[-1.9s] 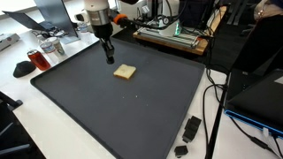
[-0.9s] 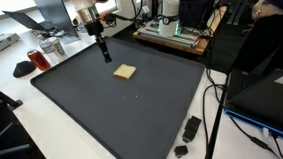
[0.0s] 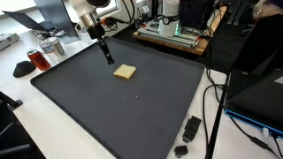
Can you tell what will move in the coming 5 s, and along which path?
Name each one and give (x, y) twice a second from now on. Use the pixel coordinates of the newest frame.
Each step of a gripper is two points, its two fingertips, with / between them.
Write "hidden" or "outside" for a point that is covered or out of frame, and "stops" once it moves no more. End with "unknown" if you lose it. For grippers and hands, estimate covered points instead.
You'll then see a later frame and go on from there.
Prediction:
gripper: (110, 59)/(110, 60) (109, 58)/(110, 58) (109, 62)/(109, 62) (107, 65)/(106, 64) (108, 68)/(107, 68) (107, 68)/(106, 68) (107, 63)/(106, 63) (108, 58)/(107, 57) (111, 52)/(111, 52) (120, 45)/(121, 45) (131, 43)/(134, 42)

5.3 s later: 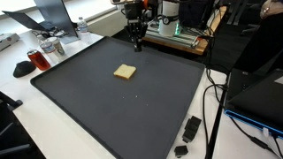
gripper: (136, 46)/(139, 46) (141, 49)/(143, 49) (137, 50)/(140, 51) (133, 54)/(136, 55) (131, 60)/(134, 61) (129, 64)/(131, 66) (128, 67)/(131, 68) stops

